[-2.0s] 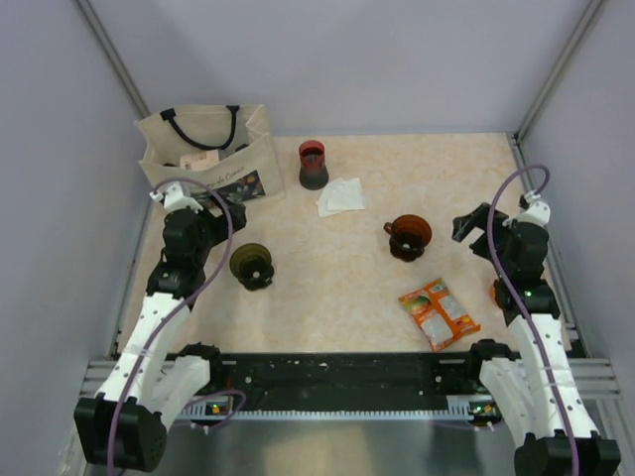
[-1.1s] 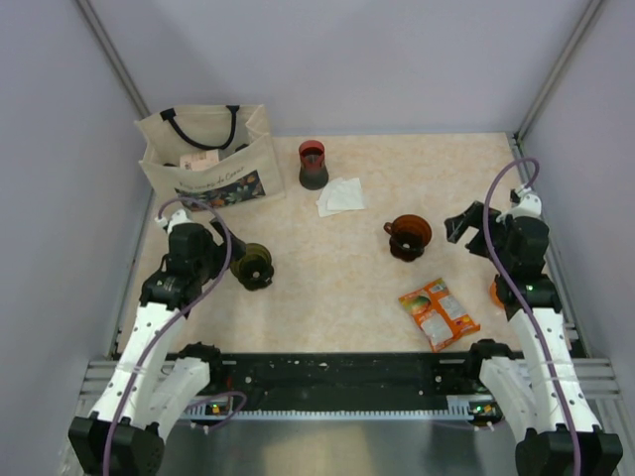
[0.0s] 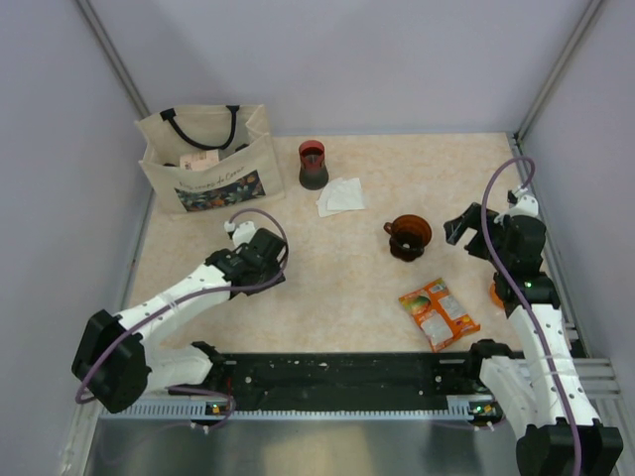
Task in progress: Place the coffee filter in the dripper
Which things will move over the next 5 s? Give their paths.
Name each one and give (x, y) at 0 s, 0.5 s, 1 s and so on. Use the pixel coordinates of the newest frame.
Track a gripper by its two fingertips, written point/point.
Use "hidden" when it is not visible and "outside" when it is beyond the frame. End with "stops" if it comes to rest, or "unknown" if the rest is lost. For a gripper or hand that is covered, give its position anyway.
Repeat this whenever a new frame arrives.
olive green dripper: hidden hidden hidden (254, 252) (290, 206) (306, 139) (311, 122) (309, 129) (311, 135) stops
robot's left gripper: (260, 284)/(277, 277) (257, 280)/(267, 276) (252, 276)/(260, 273) (254, 274)/(256, 273) (284, 227)/(288, 227) (294, 149)/(297, 150) (297, 139)/(301, 139) (296, 148)/(300, 149) (297, 150)/(301, 151) (298, 152)/(301, 153) (287, 149)/(314, 156)

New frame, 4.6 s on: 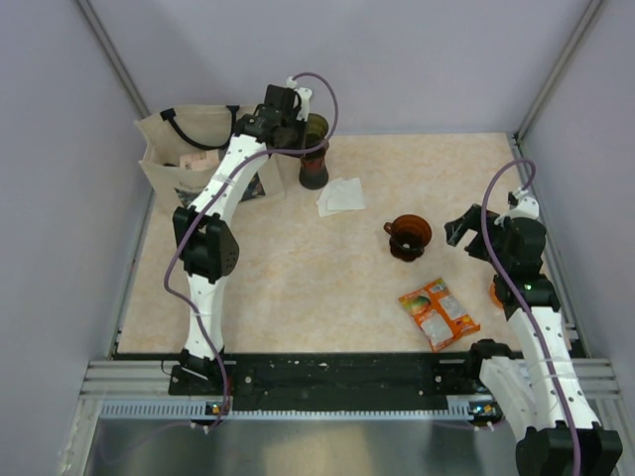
robot's left gripper: (297, 152)/(302, 153) (286, 149)/(316, 156) (271, 181)/(303, 186) (237, 242)/(269, 235) (232, 262)/(262, 251) (231, 260)/(261, 249) (230, 261)/(261, 250) (230, 263)/(261, 252) (231, 263)/(262, 253) (232, 263)/(263, 253) (237, 262)/(267, 252)
robot's right gripper: (448, 224)/(479, 235) (447, 224)/(478, 235) (441, 226)/(473, 234) (360, 227)/(390, 209) (335, 223)/(348, 197) (339, 216)/(345, 198) (336, 210)/(341, 194) (334, 212)/(338, 196) (334, 207)/(337, 197) (336, 202)/(336, 201) (342, 197)/(343, 197)

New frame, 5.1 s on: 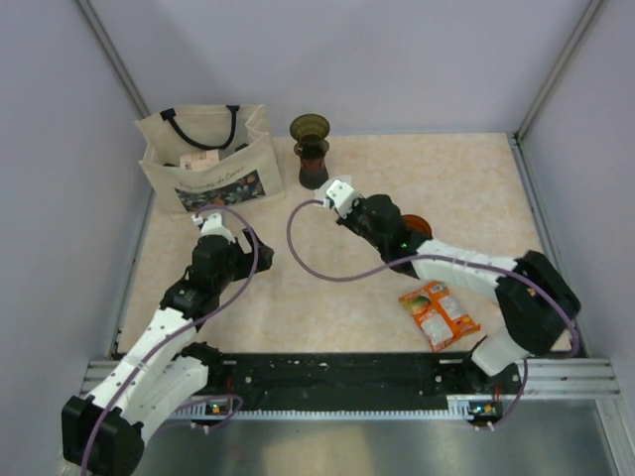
white paper coffee filter: hidden (323, 248) (332, 280) (334, 279) (337, 280) (338, 282) (338, 284) (341, 284) (340, 276) (326, 251) (313, 242)
robot's left gripper: (242, 260)/(271, 251) (289, 241)/(308, 250) (306, 257)/(313, 275) (314, 268)/(315, 285) (311, 268)/(316, 285) (305, 268)/(312, 283) (309, 269)/(315, 283) (322, 280)/(324, 293) (327, 278)/(327, 278) (316, 256)/(316, 256) (305, 244)/(305, 244)
robot's right gripper: (346, 205)/(346, 205) (338, 245)/(338, 245) (345, 271)/(345, 270) (343, 266)/(343, 266) (344, 268)/(344, 268) (344, 271)/(344, 270) (344, 274)/(344, 273) (341, 270)/(341, 270) (338, 260)/(338, 260) (341, 240)/(362, 211) (320, 242)/(349, 227)

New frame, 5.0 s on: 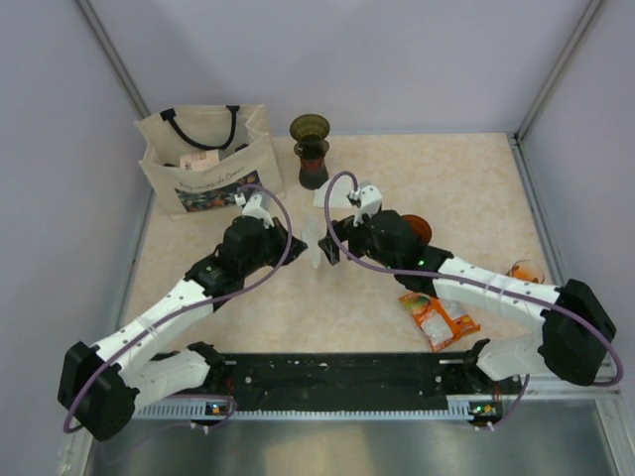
white paper coffee filter: (313, 242) (316, 241) (317, 241) (317, 242) (317, 246) (320, 246) (320, 250) (319, 257) (322, 255) (316, 250) (300, 167)
robot's left gripper: (305, 245)/(305, 245) (310, 242)/(310, 242) (310, 243)/(310, 243) (294, 243)/(294, 243) (294, 248)/(294, 248) (295, 251)/(314, 250) (288, 244)/(309, 244) (304, 249)/(310, 250) (306, 241)/(306, 241) (296, 234)/(296, 234) (277, 150)/(277, 150)
robot's right gripper: (319, 242)/(348, 228) (317, 237)/(343, 228) (330, 233)/(334, 232) (334, 232)/(336, 232) (335, 238)/(336, 238) (333, 243)/(335, 242) (333, 250)/(334, 250) (327, 256)/(329, 255) (321, 251)/(344, 241) (319, 243)/(347, 233) (368, 212)/(406, 208)

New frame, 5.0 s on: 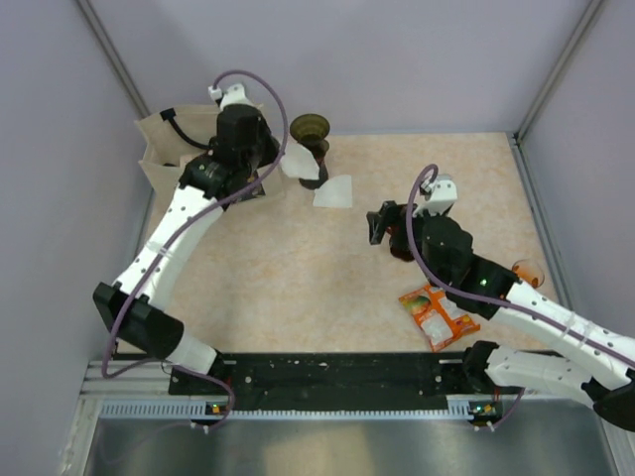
white paper coffee filter: (299, 162) (311, 126) (311, 131) (311, 127) (308, 125) stops
robot's left gripper: (276, 145)/(276, 145) (291, 111)/(291, 111) (291, 118)/(291, 118) (290, 125)/(290, 125) (279, 129)/(293, 120) (272, 126)/(298, 116) (290, 112)/(308, 110) (299, 121)/(311, 121) (303, 118)/(314, 117) (306, 120)/(317, 120) (307, 125)/(317, 125)
robot's right gripper: (370, 212)/(408, 209) (383, 215)/(423, 215) (387, 214)/(427, 215) (386, 214)/(425, 216) (385, 214)/(425, 216) (384, 216)/(424, 217) (389, 221)/(428, 222) (395, 219)/(435, 222) stops

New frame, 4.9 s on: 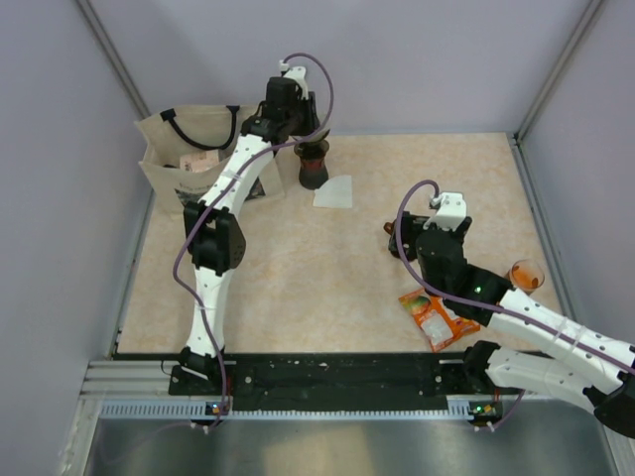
robot's left gripper: (306, 124)/(317, 124) (307, 124)/(318, 124) (301, 111)/(320, 112) (297, 108)/(330, 112) (262, 182)/(296, 182) (263, 235)/(294, 230) (280, 230)/(308, 225) (281, 229)/(309, 225) (268, 224)/(297, 220) (245, 225)/(276, 217) (245, 228)/(276, 220)
robot's right gripper: (398, 221)/(438, 224) (398, 223)/(438, 226) (398, 223)/(438, 226) (399, 223)/(439, 226) (411, 224)/(450, 229) (429, 225)/(467, 235) (460, 218)/(497, 233) (387, 223)/(420, 219) (369, 215)/(384, 191) (377, 233)/(386, 216) (388, 232)/(391, 225)

